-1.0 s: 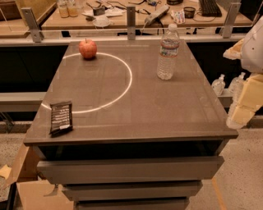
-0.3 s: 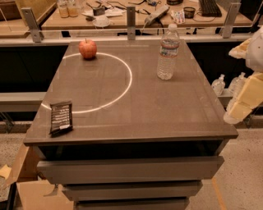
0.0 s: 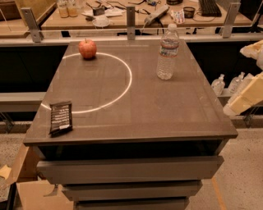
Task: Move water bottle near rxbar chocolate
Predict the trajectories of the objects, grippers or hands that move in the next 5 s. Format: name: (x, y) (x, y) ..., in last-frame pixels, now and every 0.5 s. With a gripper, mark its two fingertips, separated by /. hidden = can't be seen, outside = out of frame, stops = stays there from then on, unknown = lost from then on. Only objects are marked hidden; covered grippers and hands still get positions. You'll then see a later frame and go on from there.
clear plastic water bottle: (168, 53) (168, 53) (168, 53) (168, 53) (168, 53) (168, 53) (168, 53) (168, 53) (166, 52) (160, 45) (144, 36)
robot gripper: (226, 111)/(241, 51) (220, 96)/(245, 45) (215, 87)/(242, 43) (205, 84)/(235, 44) (192, 77)/(223, 43) (183, 71)/(214, 41) (173, 64)/(199, 39) (161, 60)/(176, 43) (157, 58)/(162, 48) (151, 51)/(156, 41) (134, 43)/(138, 33)

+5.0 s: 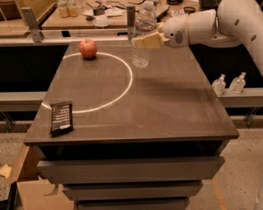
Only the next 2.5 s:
clear plastic water bottle: (144, 36) (122, 45) (101, 54) (86, 63) (84, 69) (83, 76)
robot gripper: (134, 43)/(138, 33) (112, 52)/(117, 42) (90, 62)/(95, 51) (76, 72)/(81, 58) (77, 84)/(81, 60) (77, 96)/(81, 63)

